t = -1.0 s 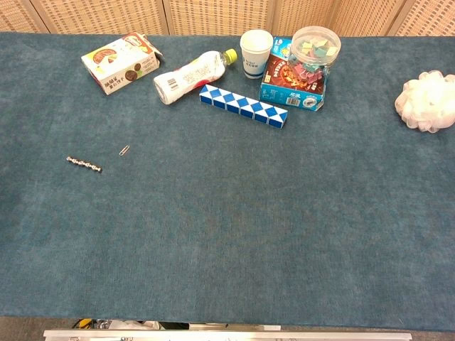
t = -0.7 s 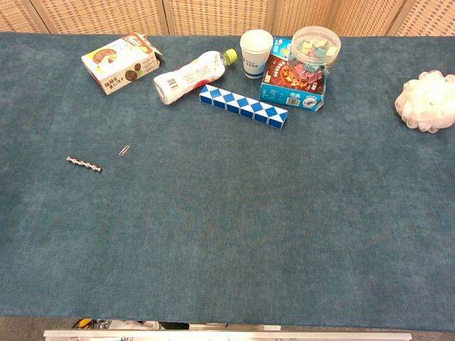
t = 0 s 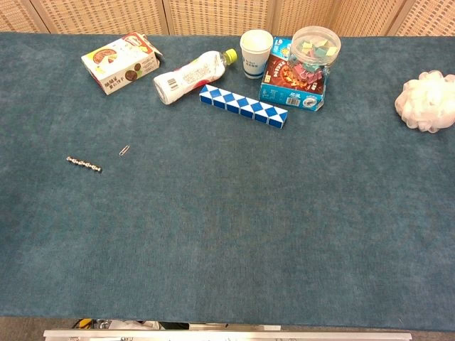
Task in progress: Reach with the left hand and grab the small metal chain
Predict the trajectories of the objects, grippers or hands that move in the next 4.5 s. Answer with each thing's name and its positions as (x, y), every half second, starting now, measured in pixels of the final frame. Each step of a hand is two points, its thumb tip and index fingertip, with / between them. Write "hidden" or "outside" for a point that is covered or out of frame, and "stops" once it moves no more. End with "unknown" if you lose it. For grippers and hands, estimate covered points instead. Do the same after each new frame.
left robot hand: outside (16, 148)/(35, 117) (44, 157)/(59, 139) (68, 163)/(81, 146) (82, 169)/(93, 155) (92, 172)/(100, 160) (91, 173)/(96, 163) (93, 173)/(97, 165) (96, 173)/(97, 166) (97, 171)/(96, 165)

